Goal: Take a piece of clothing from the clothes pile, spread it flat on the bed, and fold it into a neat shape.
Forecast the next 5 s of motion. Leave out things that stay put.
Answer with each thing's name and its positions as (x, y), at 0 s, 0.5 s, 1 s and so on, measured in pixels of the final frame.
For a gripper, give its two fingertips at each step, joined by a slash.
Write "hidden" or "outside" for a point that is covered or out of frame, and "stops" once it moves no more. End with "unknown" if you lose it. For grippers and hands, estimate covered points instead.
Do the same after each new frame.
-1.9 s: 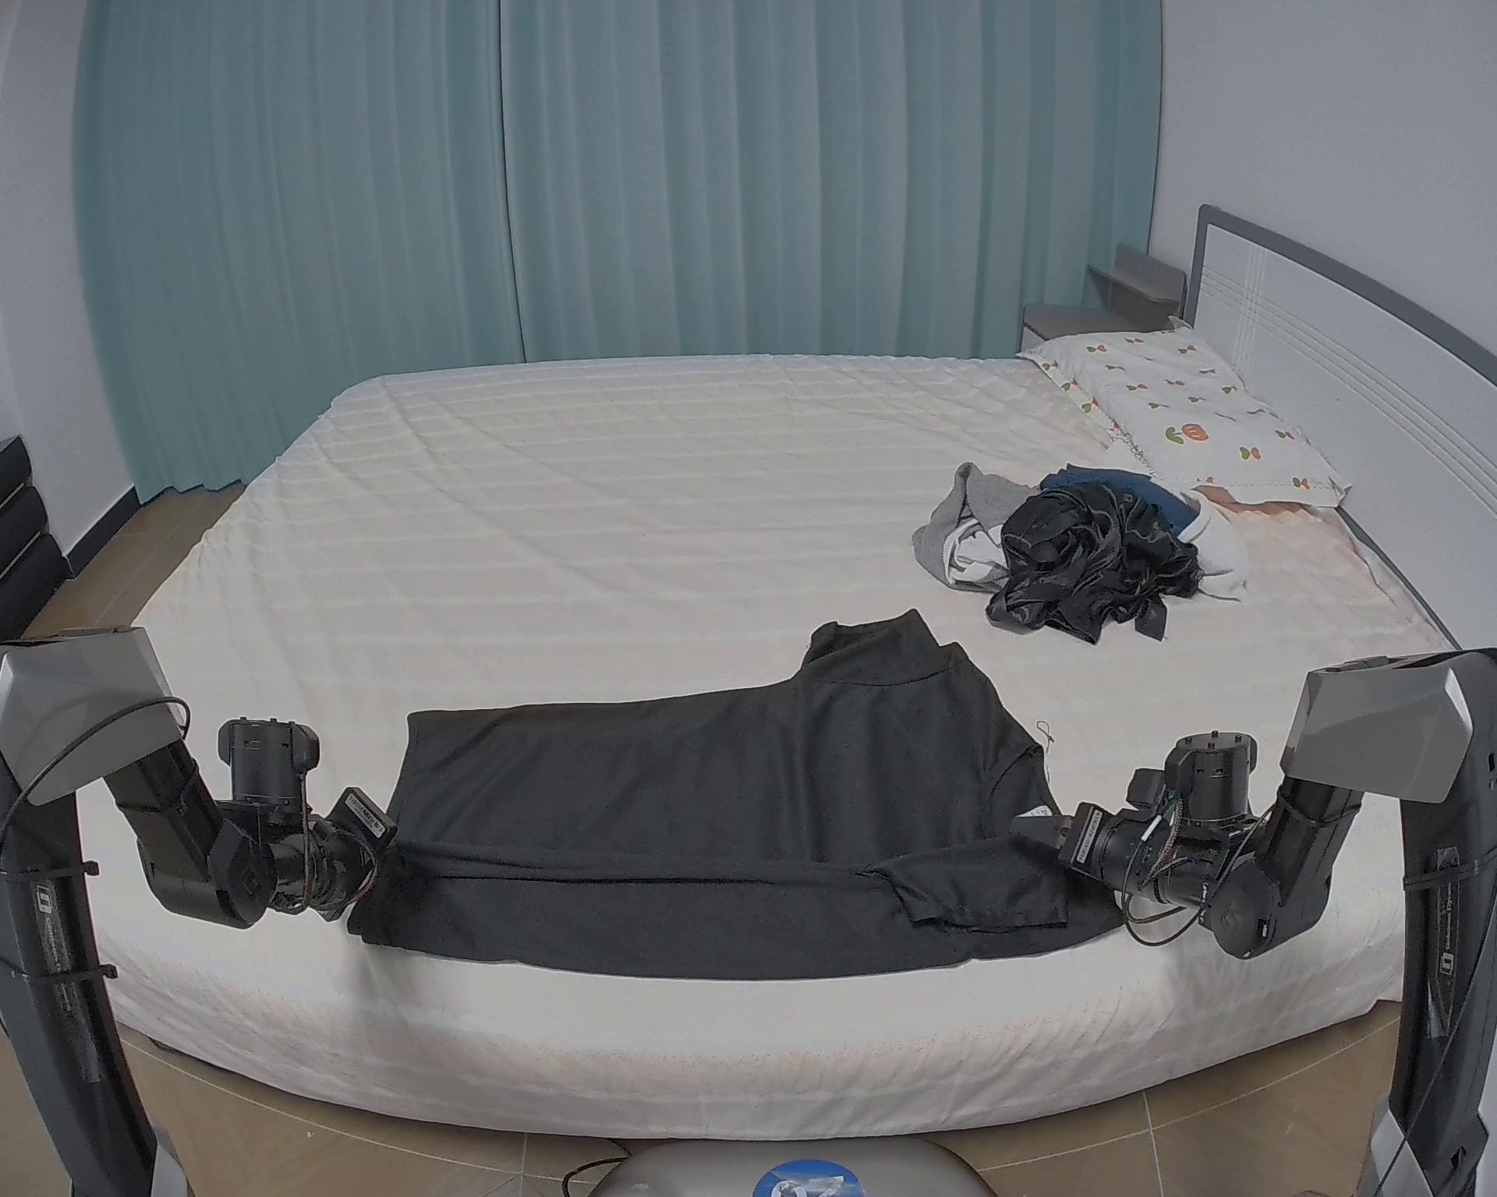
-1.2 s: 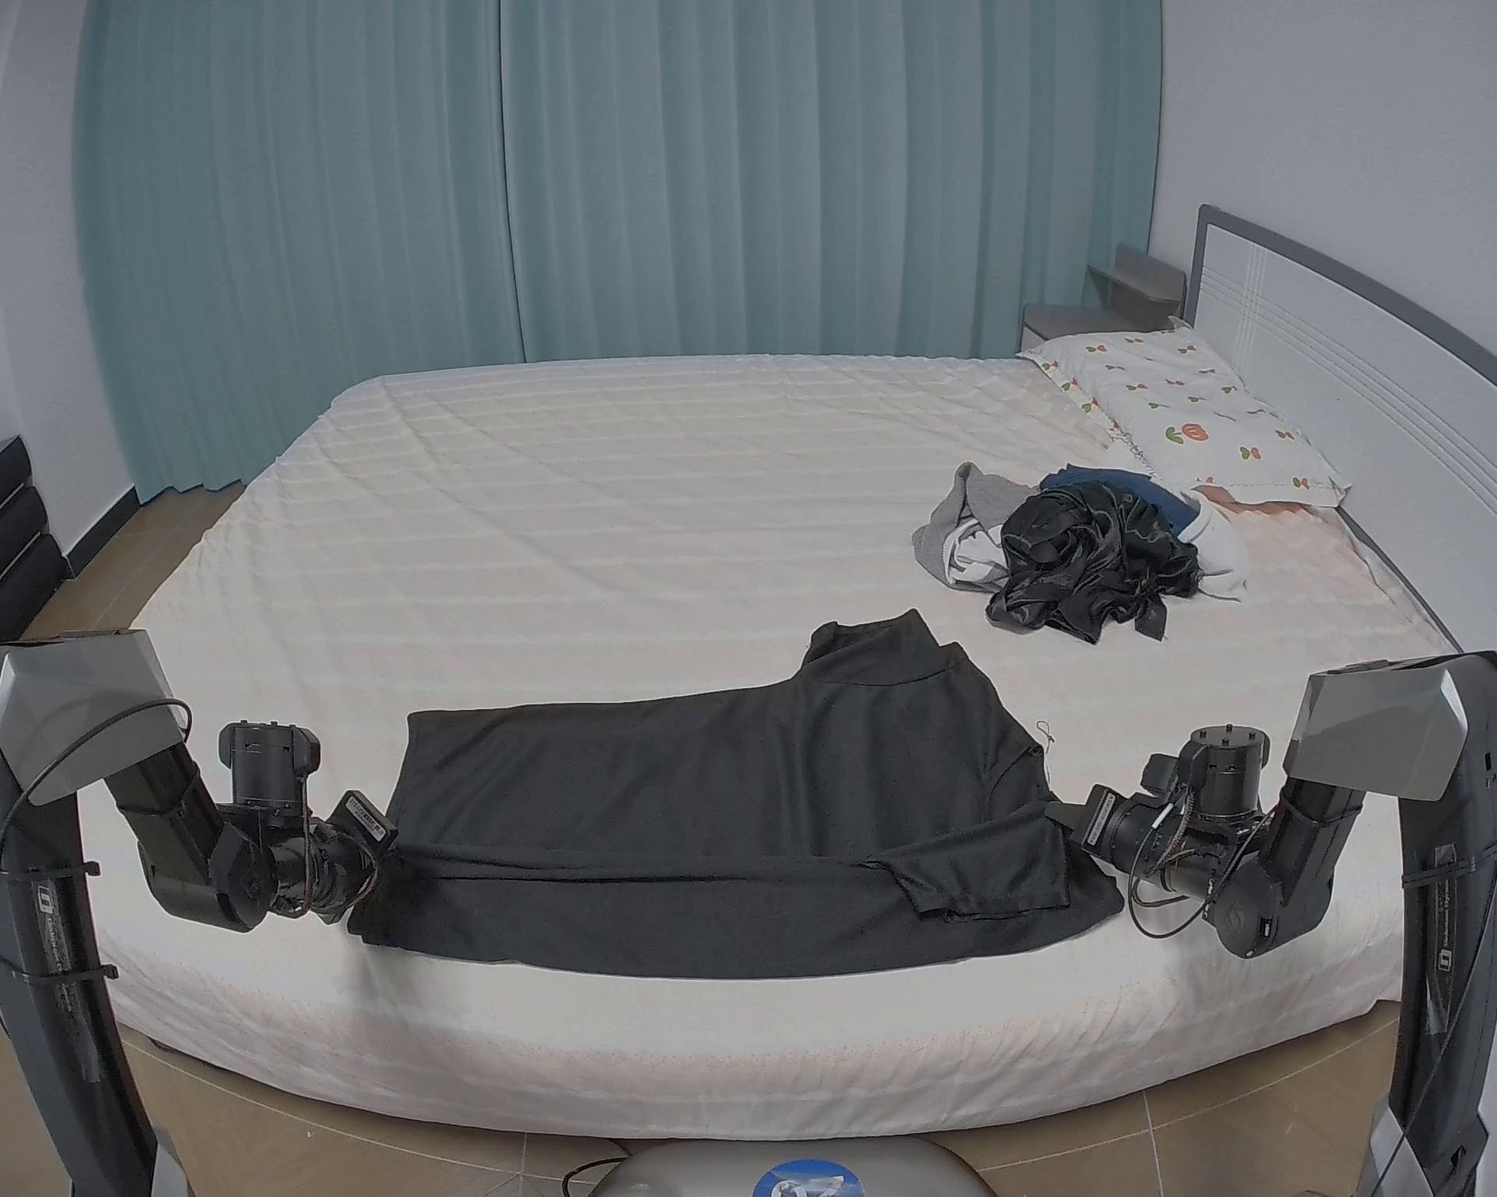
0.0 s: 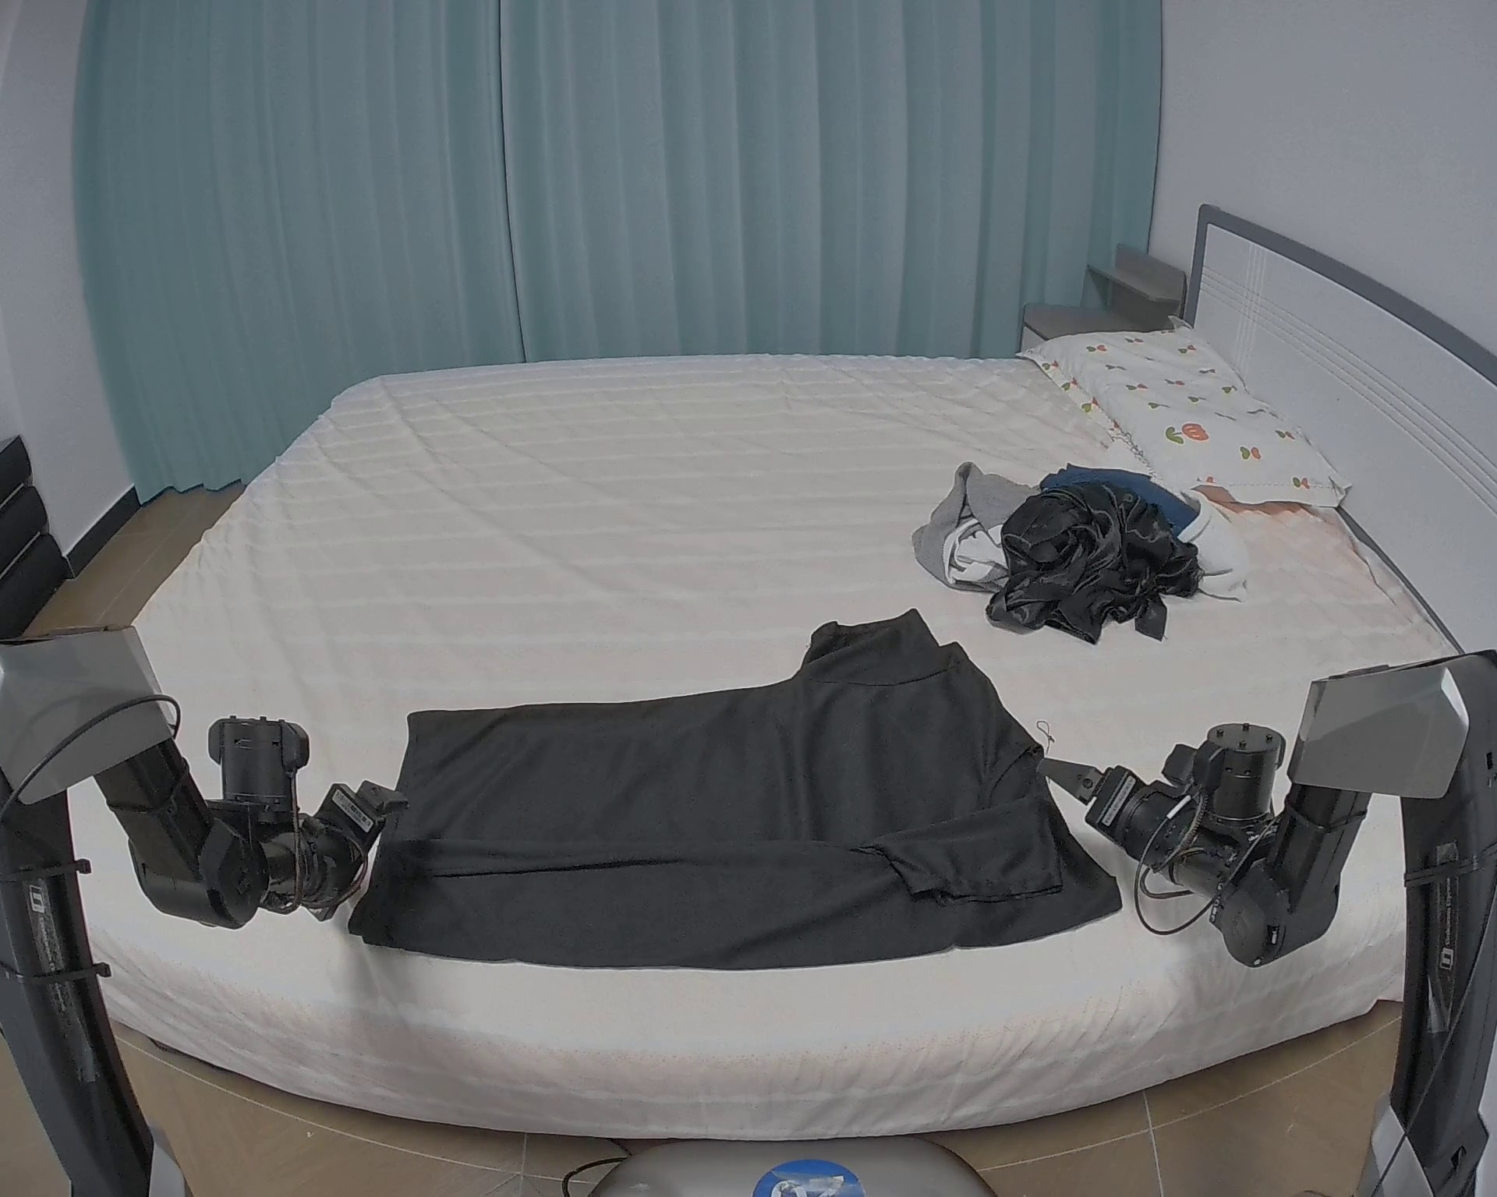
black shirt: (756, 818) (753, 797) (753, 788) (753, 788) (753, 788) (753, 786) (753, 785) (753, 785) (753, 791) (751, 806) (751, 814)
robot's left gripper: (352, 876)/(398, 797) (339, 921)/(387, 838) (390, 924)/(441, 840) (408, 921)/(463, 841) (413, 872)/(416, 868) (410, 879)/(413, 875) (408, 880)/(411, 876) (403, 881)/(406, 877) (385, 883)/(389, 879) (381, 914)/(385, 910) (347, 960)/(412, 901)
robot's right gripper: (1054, 752)/(1106, 797) (1058, 785)/(1104, 855) (1045, 807)/(1093, 876) (1042, 817)/(1090, 885) (1028, 836)/(1080, 904) (1005, 830)/(1059, 896) (1002, 806)/(1048, 866) (1034, 847)/(1037, 851) (1050, 863)/(1054, 867) (1052, 890)/(1056, 894) (1032, 873)/(1100, 924)

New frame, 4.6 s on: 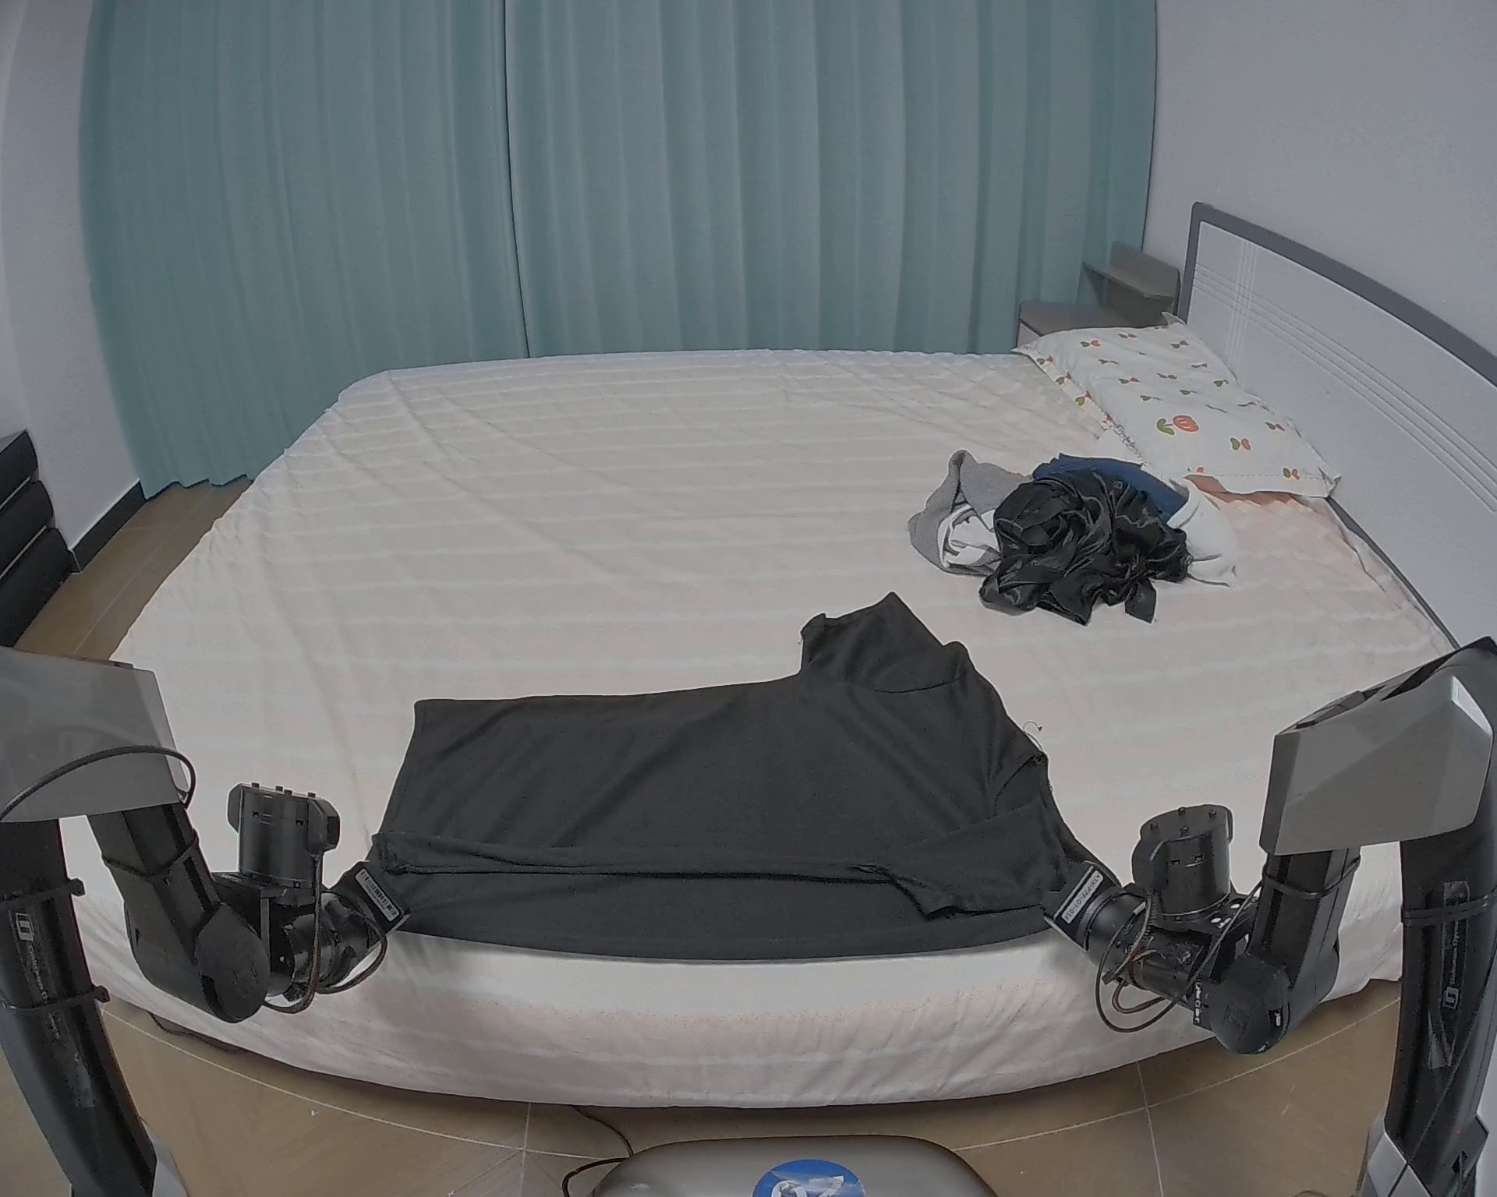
black shirt: (751, 809) (751, 816) (751, 822) (749, 862) (765, 883) (786, 902) (793, 920) stops
robot's left gripper: (382, 917)/(386, 914) (337, 963)/(407, 901) (317, 928)/(379, 859) (316, 918)/(374, 844) (318, 919)/(374, 844) (330, 919)/(388, 846) (358, 853)/(416, 781) (394, 784)/(468, 746) (420, 779)/(494, 749) (421, 796)/(492, 766) (442, 776)/(446, 774)
robot's right gripper: (1051, 893)/(1055, 897) (1044, 872)/(1115, 920) (1123, 800)/(1187, 855) (1117, 799)/(1180, 855) (1111, 803)/(1175, 859) (1103, 806)/(1168, 860) (1093, 810)/(1159, 864) (1092, 811)/(1157, 865) (1083, 816)/(1148, 869) (1077, 809)/(1142, 862) (1073, 801)/(1136, 854)

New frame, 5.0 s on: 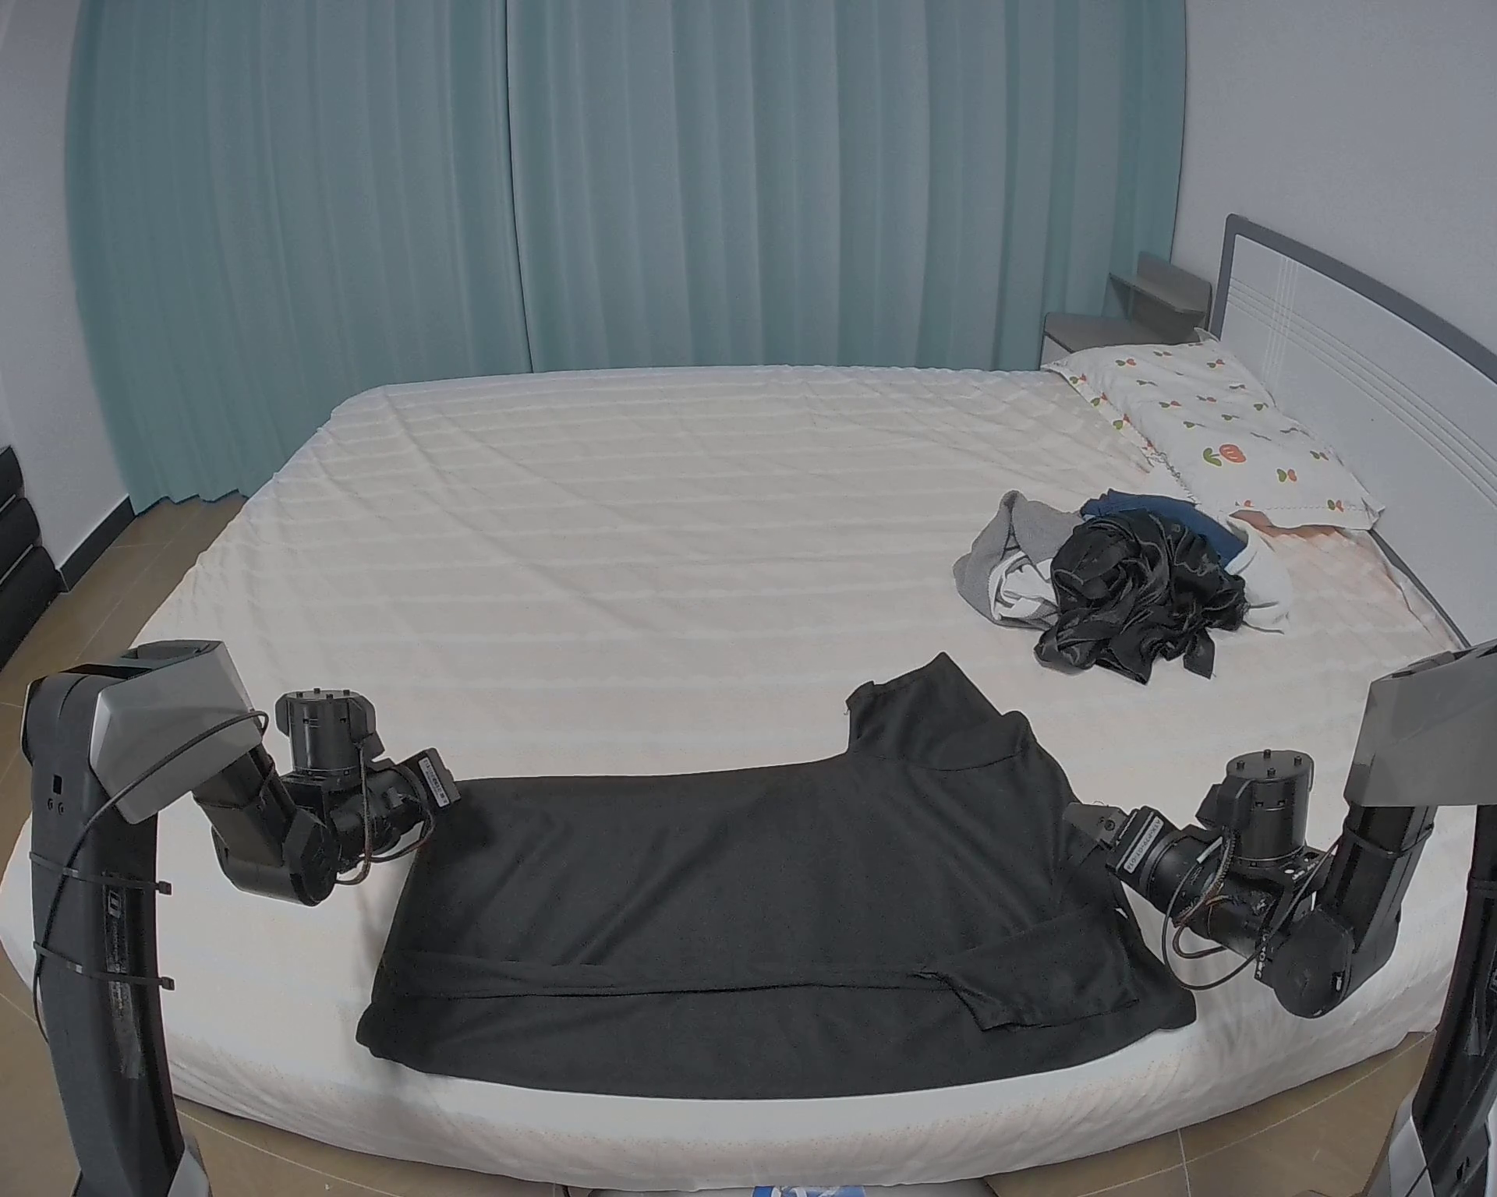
black shirt: (791, 919) (789, 917) (788, 916) (788, 916) (788, 916) (779, 907) (771, 901) (770, 917) (775, 945) (778, 961) (779, 965)
robot's left gripper: (442, 776)/(446, 774) (434, 771)/(439, 768) (432, 773)/(437, 769) (433, 777)/(437, 774) (429, 772)/(433, 769) (414, 753)/(419, 749) (398, 738)/(402, 735) (395, 762)/(400, 760) (390, 820)/(395, 819) (401, 887)/(407, 886) (396, 929)/(426, 926)
robot's right gripper: (1073, 801)/(1136, 854) (1045, 731)/(1109, 781) (995, 677)/(1062, 715) (982, 694)/(1039, 724) (1026, 704)/(1029, 707) (1047, 682)/(1050, 685) (1062, 683)/(1065, 685) (1083, 717)/(1086, 719) (1097, 787)/(1100, 789) (1093, 861)/(1096, 862) (1083, 874)/(1103, 881)

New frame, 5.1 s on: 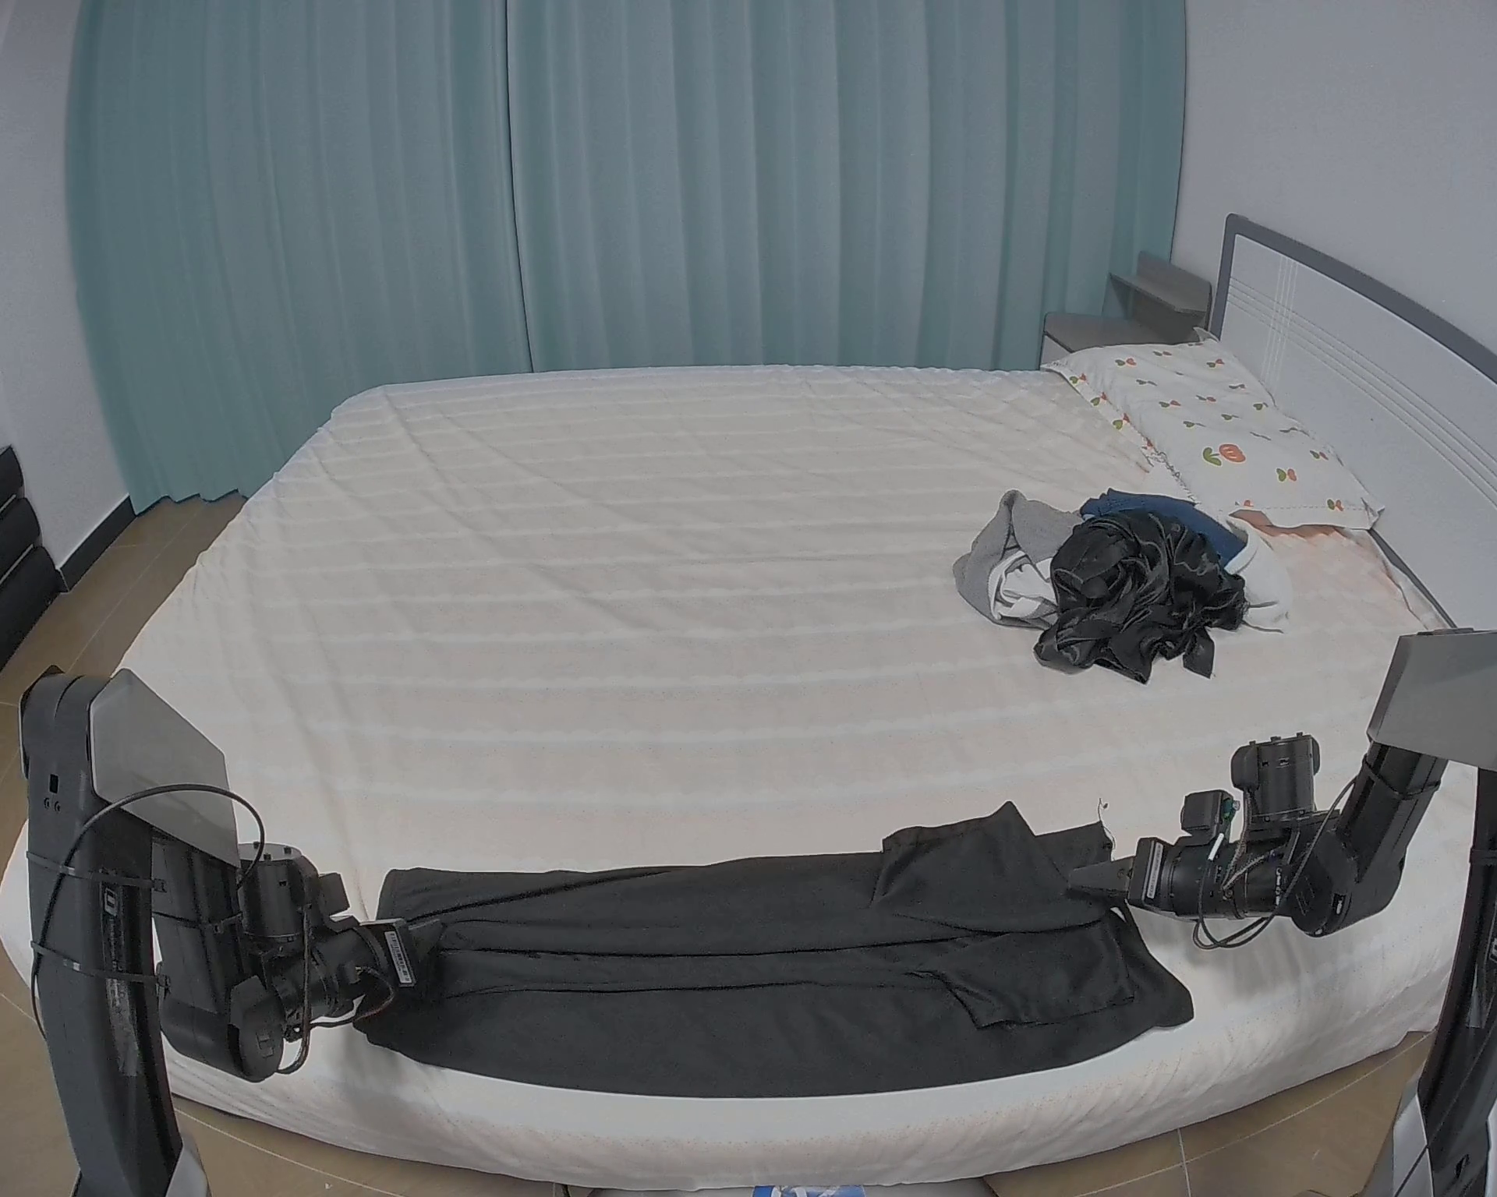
robot's left gripper: (378, 930)/(441, 924) (333, 893)/(404, 856) (346, 839)/(408, 790) (372, 868)/(430, 814) (381, 864)/(439, 810) (395, 855)/(415, 838) (385, 846)/(388, 843) (385, 848)/(388, 844) (385, 848)/(388, 844) (385, 850)/(388, 846) (379, 864)/(395, 844)
robot's right gripper: (1073, 864)/(1117, 880) (1084, 816)/(1140, 854) (1079, 784)/(1127, 839) (1073, 798)/(1121, 855) (1078, 806)/(1126, 864) (1079, 806)/(1127, 864) (1077, 802)/(1126, 861) (1067, 791)/(1116, 849) (1054, 799)/(1099, 847) (1085, 803)/(1088, 806) (1076, 799)/(1101, 826)

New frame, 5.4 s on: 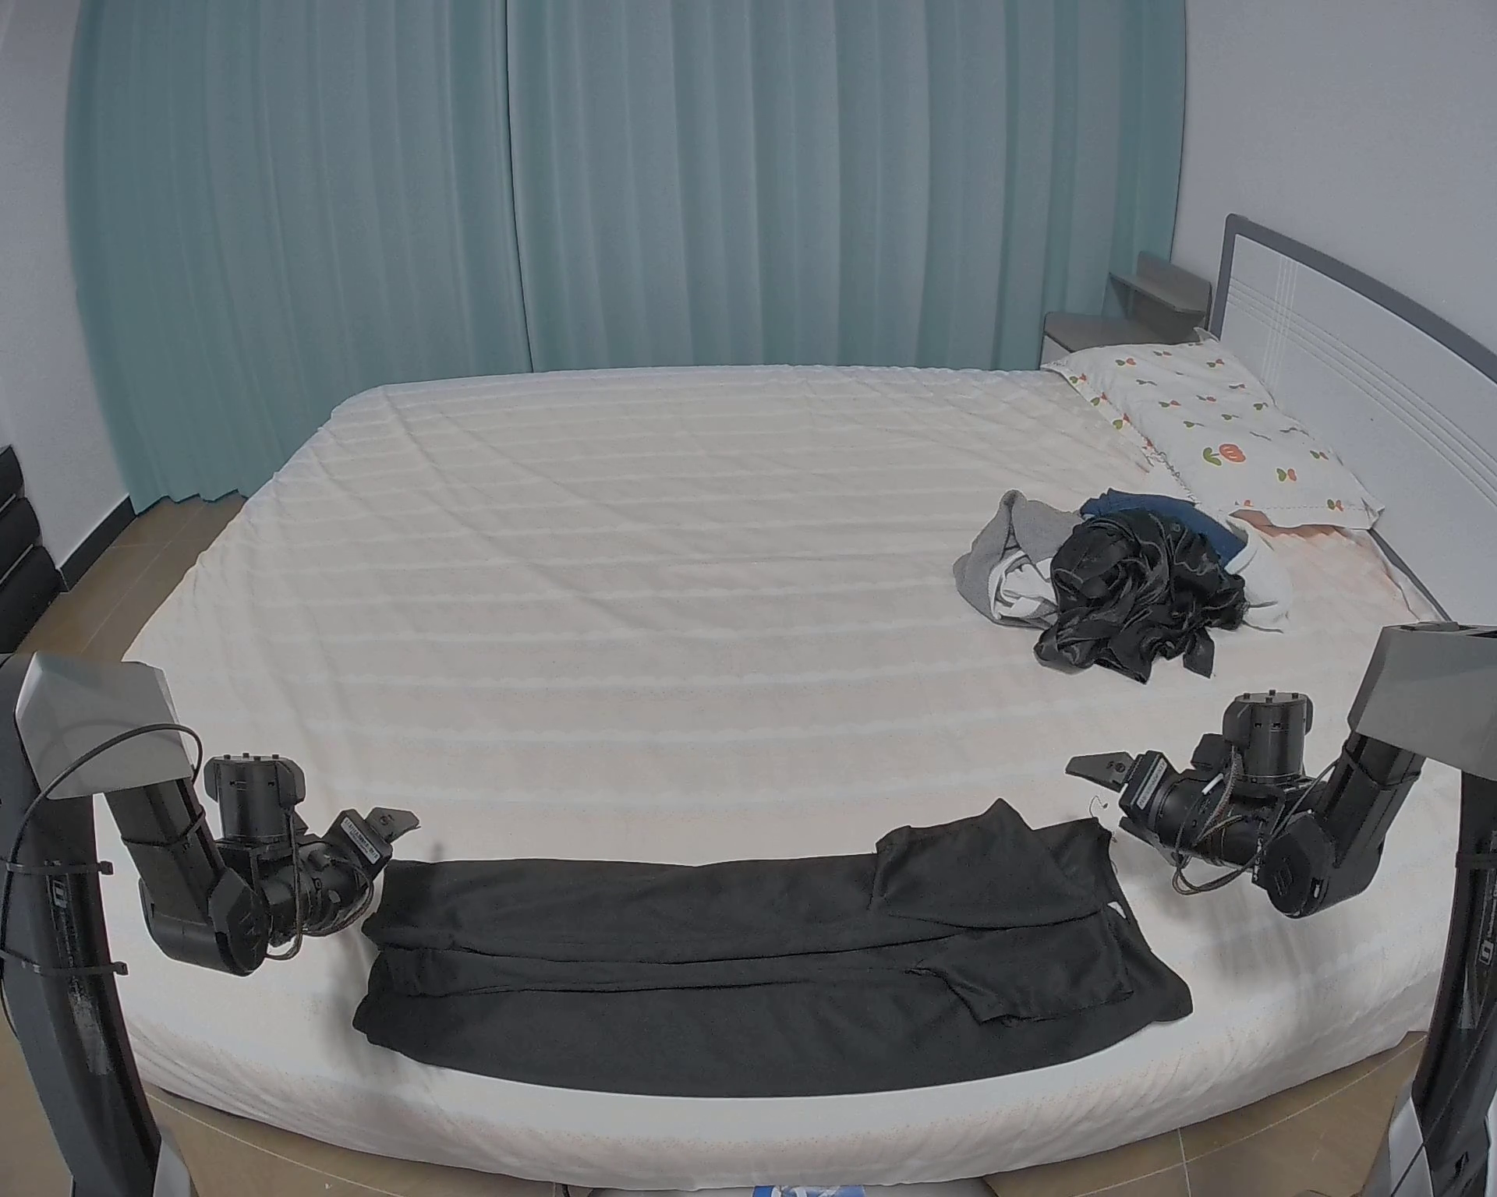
robot's right gripper: (1069, 760)/(1120, 814) (1015, 830)/(1077, 866) (1047, 858)/(1051, 860) (1076, 875)/(1079, 876) (1073, 883)/(1100, 896) (1052, 837)/(1114, 887) (1008, 864)/(1080, 923) (990, 877)/(1063, 936) (998, 867)/(1065, 923) (1029, 902)/(1033, 905) (1007, 852)/(1078, 912)

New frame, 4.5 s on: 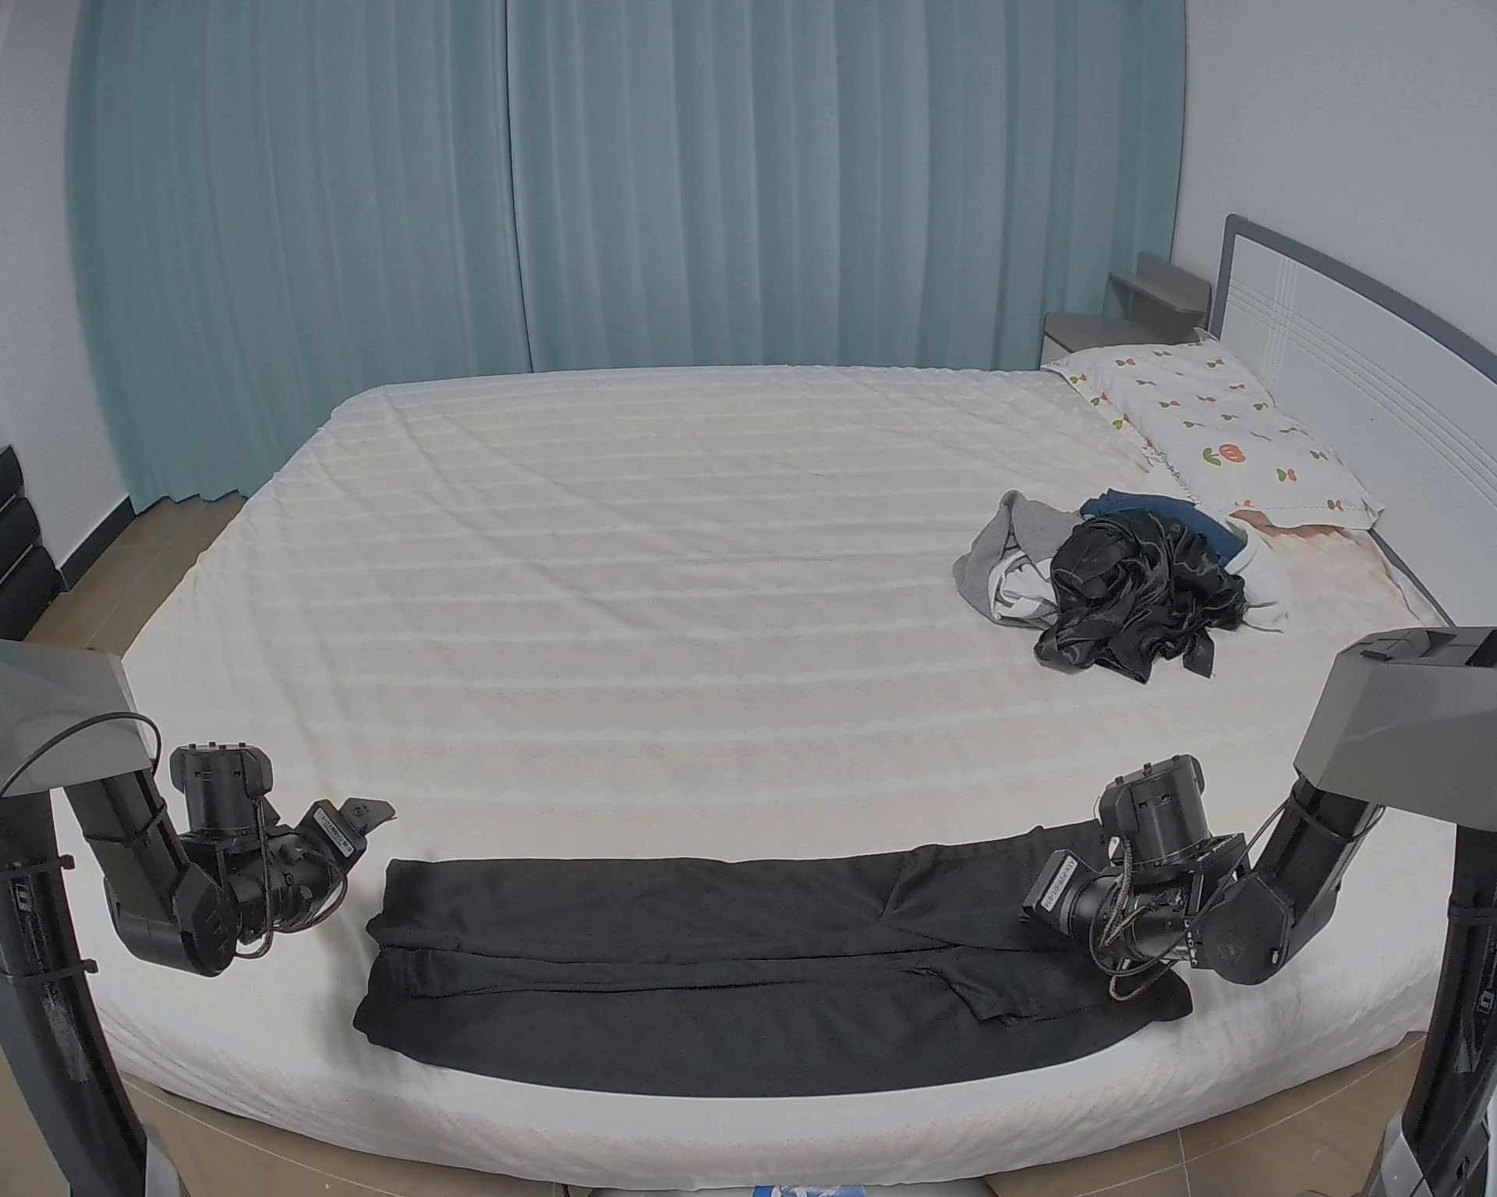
robot's left gripper: (335, 878)/(391, 814) (340, 902)/(404, 846) (359, 930)/(428, 891) (382, 933)/(386, 932) (346, 939)/(409, 914) (351, 861)/(412, 799) (382, 873)/(443, 815) (404, 855)/(407, 852) (388, 841)/(391, 837) stops
robot's right gripper: (1029, 902)/(1033, 905) (1007, 852)/(1078, 912) (1015, 841)/(1087, 903) (1017, 844)/(1090, 903) (1016, 844)/(1090, 903) (1017, 838)/(1090, 897) (1016, 830)/(1089, 890) (1029, 809)/(1098, 871) (1061, 782)/(1121, 847) (1063, 778)/(1120, 838) (1085, 814)/(1088, 817)

